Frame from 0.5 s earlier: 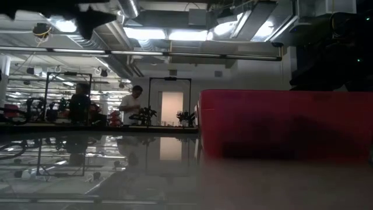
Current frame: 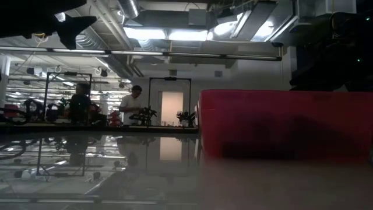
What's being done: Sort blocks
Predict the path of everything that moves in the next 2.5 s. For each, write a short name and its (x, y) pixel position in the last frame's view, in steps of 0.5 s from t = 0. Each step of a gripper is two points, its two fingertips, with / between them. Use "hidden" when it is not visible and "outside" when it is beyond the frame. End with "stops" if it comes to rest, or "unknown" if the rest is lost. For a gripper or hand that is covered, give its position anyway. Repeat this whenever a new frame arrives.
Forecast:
robot's left gripper: (96, 19)/(87, 4) (99, 38)/(91, 26) (100, 57)/(92, 47) stops

